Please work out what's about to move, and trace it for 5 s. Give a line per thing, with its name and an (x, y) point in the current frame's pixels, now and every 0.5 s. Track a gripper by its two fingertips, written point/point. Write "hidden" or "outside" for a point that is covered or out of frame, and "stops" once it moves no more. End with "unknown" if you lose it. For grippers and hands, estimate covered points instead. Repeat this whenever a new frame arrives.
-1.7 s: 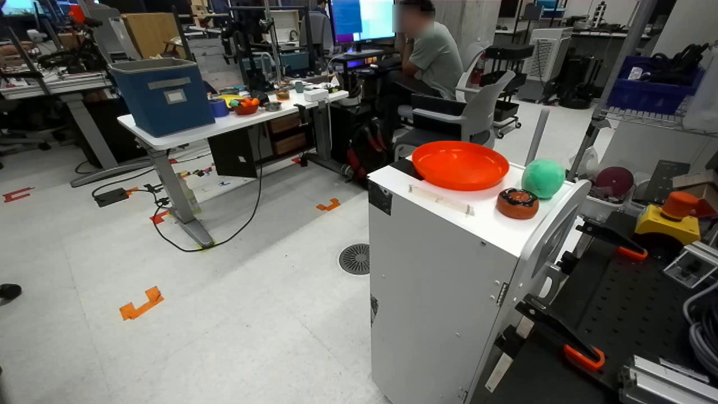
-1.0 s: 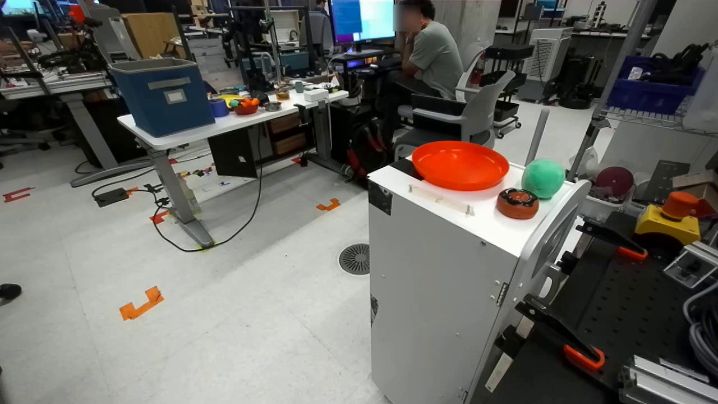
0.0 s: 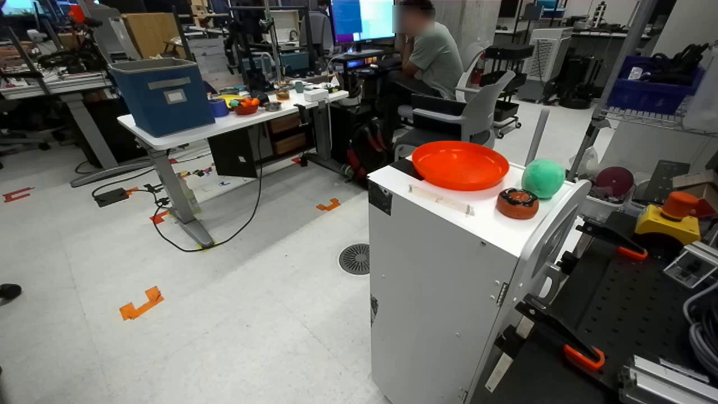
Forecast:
gripper: outside outside outside outside outside outside (648, 20)/(625, 39) (636, 48)/(605, 52) (627, 61)/(590, 60) (649, 64)/(608, 67) (586, 61)/(542, 53)

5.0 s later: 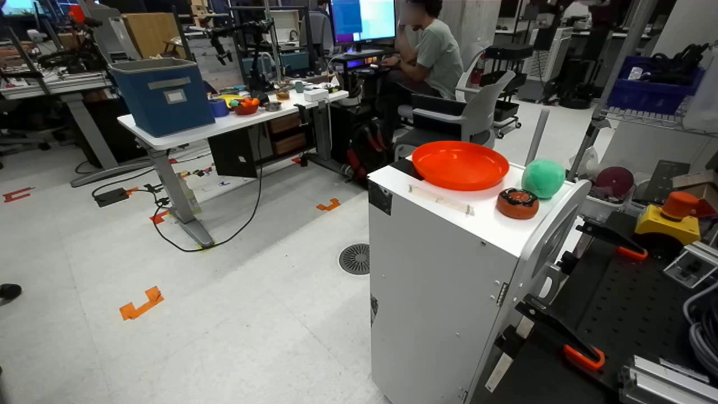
gripper: (586, 61)/(542, 53) (596, 70)/(553, 71) (594, 89)/(551, 95) (590, 92)/(547, 99) (589, 97)/(547, 105) (588, 110)/(547, 120) (582, 114)/(539, 122) (593, 114)/(550, 122) (591, 114)/(546, 120) (588, 114)/(540, 117) (587, 114)/(538, 117)

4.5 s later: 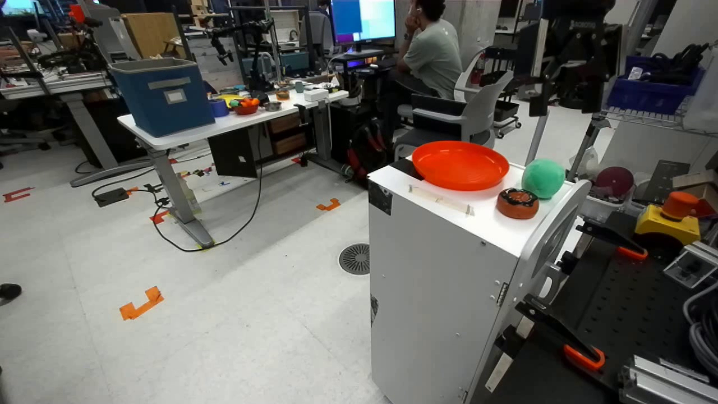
gripper: (588, 114)/(539, 117) (587, 114)/(538, 117) (591, 115)/(542, 118) (619, 109)/(573, 119) (619, 106)/(574, 117) (657, 81)/(614, 102) (657, 75)/(614, 98) (657, 70)/(621, 93) (650, 68)/(614, 90) (574, 86)/(528, 90) (551, 91)/(504, 91)

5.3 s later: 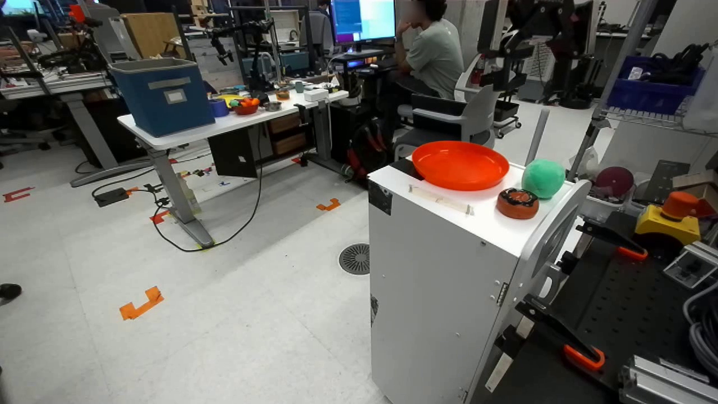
gripper: (556, 91)/(502, 92) (567, 89)/(509, 91) (626, 69)/(585, 87) (623, 57)/(593, 78) (586, 71)/(548, 80) (582, 78)/(542, 85) (582, 86)/(540, 92) (610, 85)/(570, 96) (623, 86)/(582, 98) stops

